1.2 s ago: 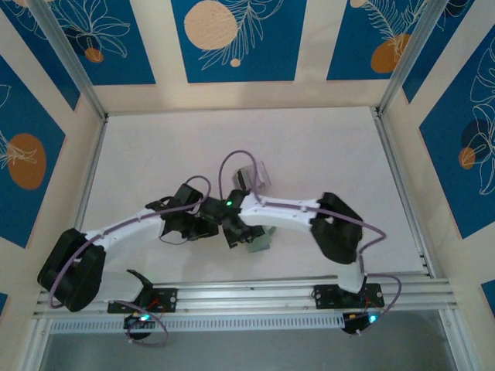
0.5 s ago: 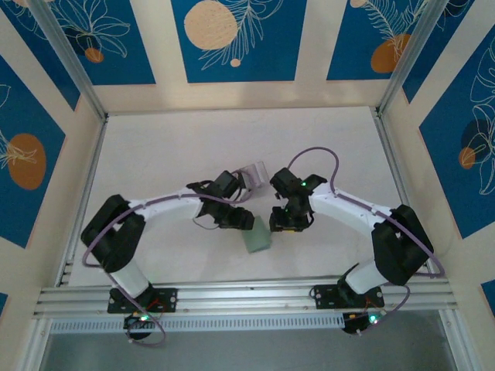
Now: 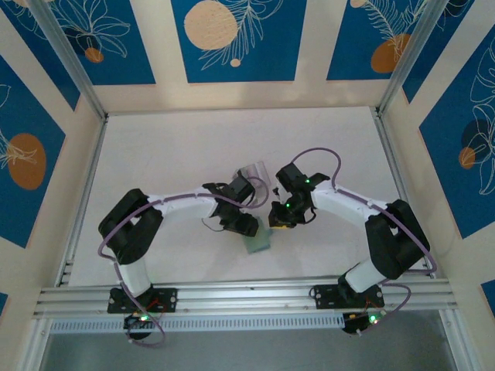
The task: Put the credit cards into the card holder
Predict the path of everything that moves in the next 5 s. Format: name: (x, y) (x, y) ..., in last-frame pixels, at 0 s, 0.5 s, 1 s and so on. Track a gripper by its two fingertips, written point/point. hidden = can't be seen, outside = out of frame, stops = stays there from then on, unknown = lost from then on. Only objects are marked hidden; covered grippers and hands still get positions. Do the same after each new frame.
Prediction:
robot's left gripper: (242, 231)/(253, 234) (242, 232)/(255, 235) (235, 236)/(251, 238) (236, 235)/(251, 238) (237, 236)/(251, 240) (238, 236)/(251, 240) (238, 237)/(251, 240) (238, 237)/(251, 240) (238, 237)/(251, 238) (228, 228)/(241, 227) (218, 226)/(233, 224)
robot's right gripper: (272, 226)/(277, 226) (275, 228)/(277, 228) (276, 228)/(277, 228) (275, 229)/(276, 229) (273, 229)/(274, 229) (265, 230)/(266, 230) (259, 235)/(260, 235) (257, 235)/(258, 235) (257, 236)/(257, 236) (256, 236)/(257, 236) (245, 222)/(256, 222)

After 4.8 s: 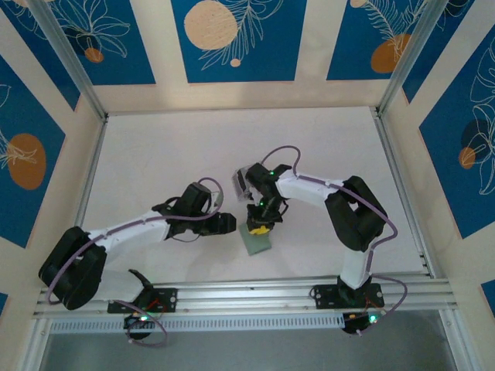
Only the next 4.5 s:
robot's left gripper: (222, 228)/(235, 226) (201, 210)/(224, 209) (164, 190)/(193, 189) (150, 177)/(180, 178) (139, 190)/(168, 189) (147, 179)/(175, 180) (142, 178)/(170, 178) (141, 176)/(168, 175) (146, 176)/(173, 177) (147, 176)/(174, 178)
robot's right gripper: (253, 232)/(258, 232) (244, 197)/(270, 194) (305, 171)/(332, 176) (319, 188)/(346, 190) (317, 183)/(343, 183) (317, 172)/(342, 172) (312, 174)/(335, 172) stops

